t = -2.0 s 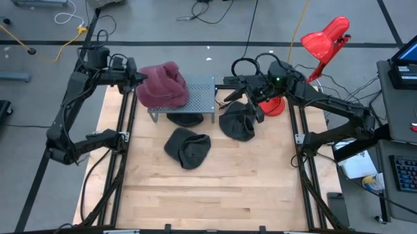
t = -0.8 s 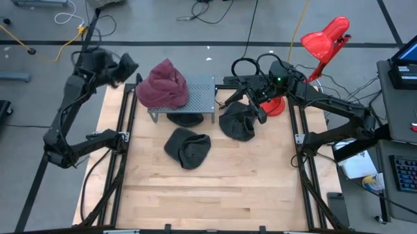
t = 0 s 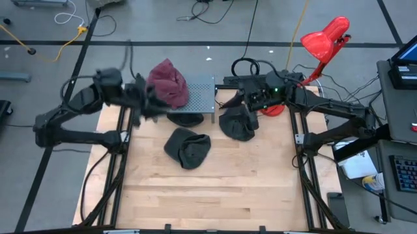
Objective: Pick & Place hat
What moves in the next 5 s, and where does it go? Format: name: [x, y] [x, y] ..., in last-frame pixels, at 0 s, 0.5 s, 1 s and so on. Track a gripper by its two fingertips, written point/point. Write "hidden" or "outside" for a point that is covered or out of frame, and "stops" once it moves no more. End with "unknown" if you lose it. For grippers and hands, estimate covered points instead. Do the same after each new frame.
dark gray cap: [187, 148] [187, 148] [187, 148] [187, 148] [190, 151] [181, 129] [169, 92] [184, 69] [195, 62] [195, 62] [202, 66]
robot's left gripper: [171, 104]/[169, 110] [174, 136]/[172, 144] [173, 151]/[171, 158] [174, 153]/[172, 159] [172, 159]/[172, 159] [173, 154]/[173, 154] [162, 113]/[162, 114] [197, 101]/[198, 102] [192, 88]/[192, 88] [201, 92]/[201, 92] [204, 90]/[205, 93]
robot's right gripper: [225, 116]/[222, 107] [223, 128]/[222, 117] [226, 133]/[225, 123] [226, 135]/[225, 124] [229, 134]/[229, 124] [237, 126]/[236, 120] [234, 107]/[230, 103] [227, 84]/[220, 82] [233, 80]/[224, 79] [232, 81]/[223, 78] [228, 80]/[228, 80]

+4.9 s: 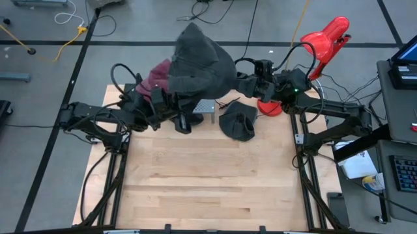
dark gray cap: [201, 65] [207, 72] [205, 78] [200, 81] [195, 85] [197, 88] [199, 91] stops
robot's left gripper: [203, 91]/[204, 92] [200, 109]/[201, 117] [176, 135]/[175, 140] [166, 138]/[163, 144] [164, 140]/[162, 145] [164, 139]/[162, 145] [164, 139]/[162, 145] [164, 139]/[162, 145] [165, 137]/[163, 142] stops
robot's right gripper: [228, 80]/[226, 79] [231, 79]/[231, 79] [224, 78]/[224, 78] [216, 75]/[216, 76] [208, 80]/[208, 80] [211, 82]/[212, 83] [213, 87]/[217, 91] [220, 82]/[224, 85] [244, 96]/[250, 92] [258, 111]/[258, 103] [265, 118]/[261, 111]

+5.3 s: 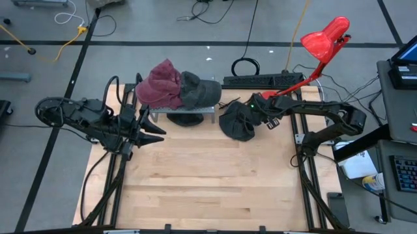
dark gray cap: [238, 121] [236, 119] [236, 119] [239, 127] [239, 127] [231, 121] [220, 125] [212, 129] [203, 118] [190, 89] [188, 76]
robot's left gripper: [166, 134]/[164, 140] [166, 134]/[164, 140] [166, 134]/[164, 140] [167, 131]/[165, 137] [168, 128]/[166, 134] [173, 114]/[171, 126] [188, 116]/[184, 131] [190, 128]/[184, 136] [184, 135]/[183, 135] [166, 110]/[165, 111] [176, 102]/[176, 103]
robot's right gripper: [262, 114]/[258, 107] [253, 118]/[248, 112] [251, 122]/[251, 122] [256, 125]/[256, 124] [256, 134]/[256, 134] [251, 131]/[251, 131] [235, 137]/[235, 137] [233, 137]/[233, 137] [233, 138]/[230, 134] [236, 128]/[232, 121] [230, 106]/[225, 101]

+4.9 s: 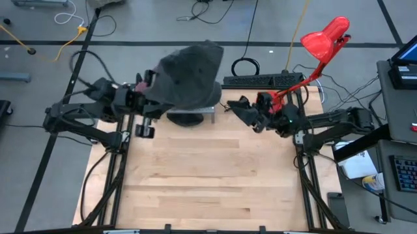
dark gray cap: [186, 77] [193, 75] [199, 73] [201, 75] [200, 78] [199, 81] [197, 84] stops
robot's left gripper: [170, 104]/[170, 105] [187, 98]/[187, 98] [193, 91]/[193, 94] [186, 106]/[185, 114] [167, 125]/[165, 131] [163, 128]/[160, 134] [163, 129]/[160, 134] [163, 129]/[160, 134] [163, 129]/[160, 134] [163, 129]/[160, 135] [176, 130]/[175, 136]
robot's right gripper: [233, 109]/[228, 104] [224, 101]/[217, 93] [225, 95]/[224, 94] [223, 96]/[223, 96] [225, 84]/[225, 84] [221, 75]/[221, 75] [216, 79]/[216, 79] [215, 83]/[215, 85] [215, 78]/[216, 85] [227, 71]/[230, 76] [234, 96]/[239, 93]

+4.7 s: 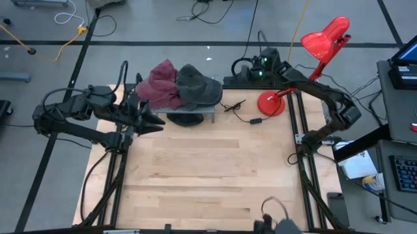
dark gray cap: [185, 114] [185, 114] [185, 114] [185, 114] [185, 114] [185, 114] [186, 123] [189, 146] [191, 168] [197, 190] [185, 152]
robot's left gripper: [165, 125]/[163, 130] [183, 138]/[182, 144] [183, 137]/[183, 143] [181, 144]/[181, 148] [187, 135]/[188, 142] [189, 121]/[192, 127] [193, 124]/[193, 126] [192, 142]/[192, 142] [196, 181]/[196, 181] [193, 168]/[193, 168] [157, 119]/[157, 119]
robot's right gripper: [231, 76]/[235, 79] [235, 100]/[240, 95] [240, 98]/[244, 93] [240, 96]/[244, 89] [240, 96]/[244, 89] [240, 96]/[244, 89] [239, 95]/[243, 88] [238, 93]/[241, 85] [241, 108]/[242, 100] [250, 115]/[249, 109] [244, 115]/[236, 114]

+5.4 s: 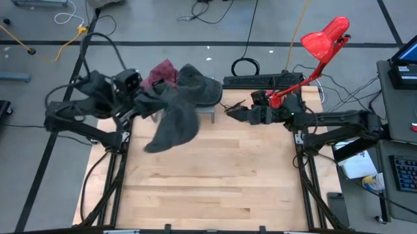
dark gray cap: [175, 122] [197, 98] [208, 101] [211, 105] [217, 87] [208, 79] [196, 75] [199, 80] [201, 83] stops
robot's left gripper: [166, 104]/[166, 104] [189, 89]/[189, 89] [194, 86]/[194, 86] [190, 83]/[189, 84] [188, 101]/[184, 105] [171, 114]/[168, 119] [171, 117]/[168, 121] [171, 117]/[168, 121] [170, 120]/[167, 124] stops
robot's right gripper: [236, 113]/[227, 113] [233, 110]/[221, 108] [232, 110]/[220, 106] [228, 110]/[227, 110] [237, 97]/[237, 97] [220, 71]/[220, 71] [209, 72]/[209, 72] [209, 77]/[210, 78] [213, 80]/[217, 85] [223, 77]/[230, 82] [219, 84]/[226, 87]

